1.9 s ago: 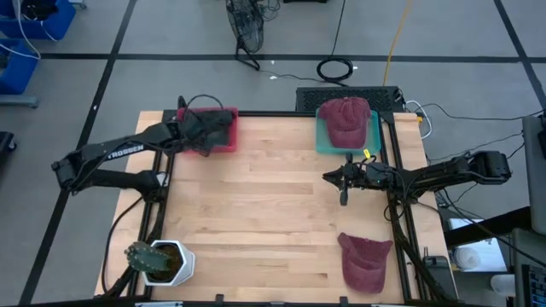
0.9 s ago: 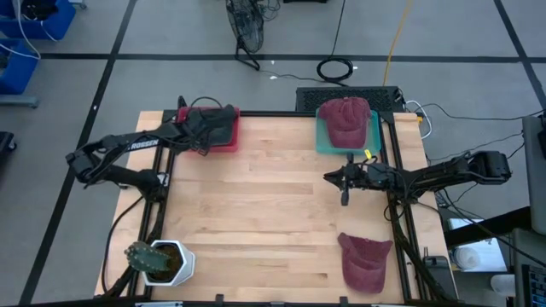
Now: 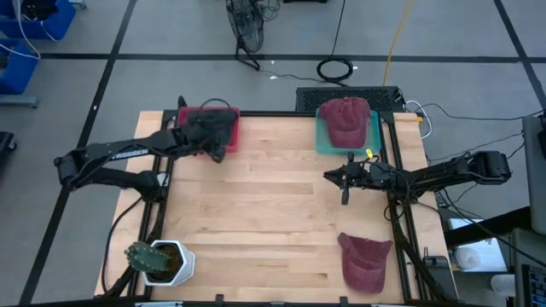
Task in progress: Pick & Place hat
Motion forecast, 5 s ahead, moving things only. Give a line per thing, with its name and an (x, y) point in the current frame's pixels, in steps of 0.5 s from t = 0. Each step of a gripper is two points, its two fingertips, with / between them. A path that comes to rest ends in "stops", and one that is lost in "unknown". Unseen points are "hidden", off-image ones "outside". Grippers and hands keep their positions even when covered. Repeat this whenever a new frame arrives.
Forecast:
robot's left gripper: (211, 138)/(217, 143) (207, 141)/(214, 146) (207, 141)/(213, 146) (202, 131)/(210, 136) (192, 136)/(199, 140) (193, 139)/(200, 143) (211, 132)/(218, 137) (241, 146)/(247, 152) (240, 140)/(246, 145) (236, 139)/(243, 143) (250, 135)/(256, 141)

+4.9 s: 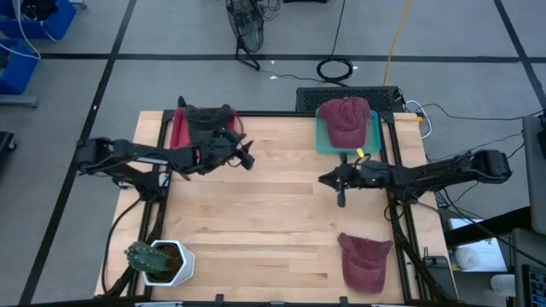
maroon cap: (364, 262) (364, 262) (364, 262) (364, 262) (364, 262) (365, 261) (366, 261) (365, 255) (351, 202) (346, 136) (349, 126)
robot's left gripper: (246, 135)/(253, 141) (255, 138)/(259, 146) (257, 144)/(260, 152) stops
robot's right gripper: (318, 179)/(318, 178) (332, 214)/(330, 206) (366, 254)/(365, 246) (373, 276)/(373, 266) (373, 273)/(374, 263) (368, 270)/(368, 260) (373, 268)/(374, 259) (370, 257)/(370, 256) (358, 207)/(358, 207) (353, 148)/(353, 148) (352, 126)/(352, 125)

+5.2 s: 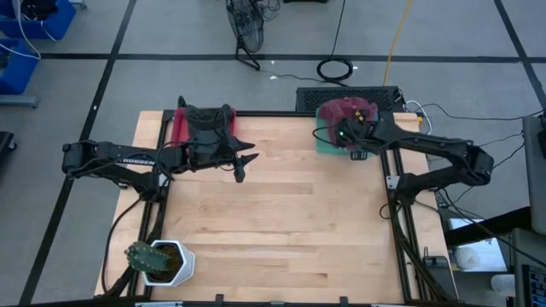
robot's right gripper: (355, 130)/(355, 129) (353, 123)/(353, 121) (349, 125)/(350, 120) (346, 128)/(351, 122) (355, 137)/(359, 135) (345, 136)/(348, 134) (336, 142)/(338, 140) (355, 124)/(357, 123) (375, 124)/(375, 124) (371, 125)/(371, 125) (358, 131)/(358, 131)

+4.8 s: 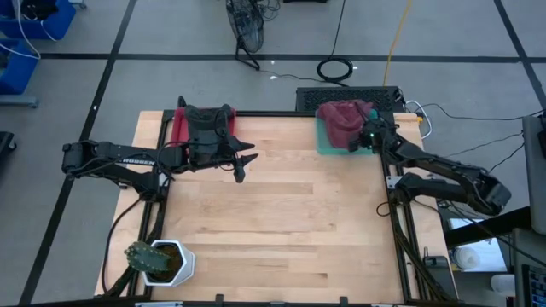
robot's right gripper: (360, 131)/(361, 130) (356, 132)/(356, 132) (358, 137)/(358, 137) (359, 128)/(359, 128) (343, 143)/(343, 143) (342, 134)/(342, 134) (342, 135)/(342, 135) (346, 140)/(346, 140) (342, 136)/(342, 136) (345, 132)/(345, 132) (341, 135)/(341, 135)

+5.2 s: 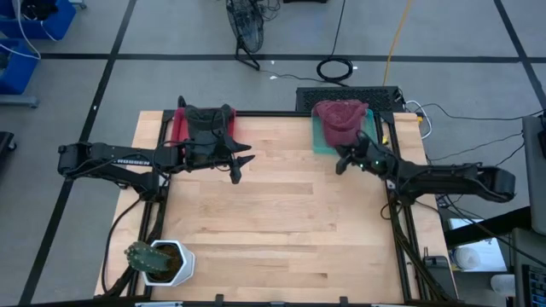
robot's left gripper: (253, 148)/(256, 156) (255, 150)/(258, 158) (255, 163)/(254, 172) (234, 165)/(234, 174) (222, 174)/(220, 183) (219, 177)/(216, 186) (213, 173)/(211, 182) (214, 172)/(213, 181) (214, 171)/(213, 180) (214, 174)/(213, 182) (214, 178)/(213, 187)
robot's right gripper: (335, 142)/(335, 142) (325, 162)/(325, 162) (323, 170)/(323, 170) (335, 171)/(335, 171) (337, 175)/(337, 175) (338, 176)/(338, 176) (340, 180)/(340, 180) (344, 177)/(344, 177) (343, 179)/(343, 179) (344, 184)/(344, 184) (343, 185)/(343, 185)

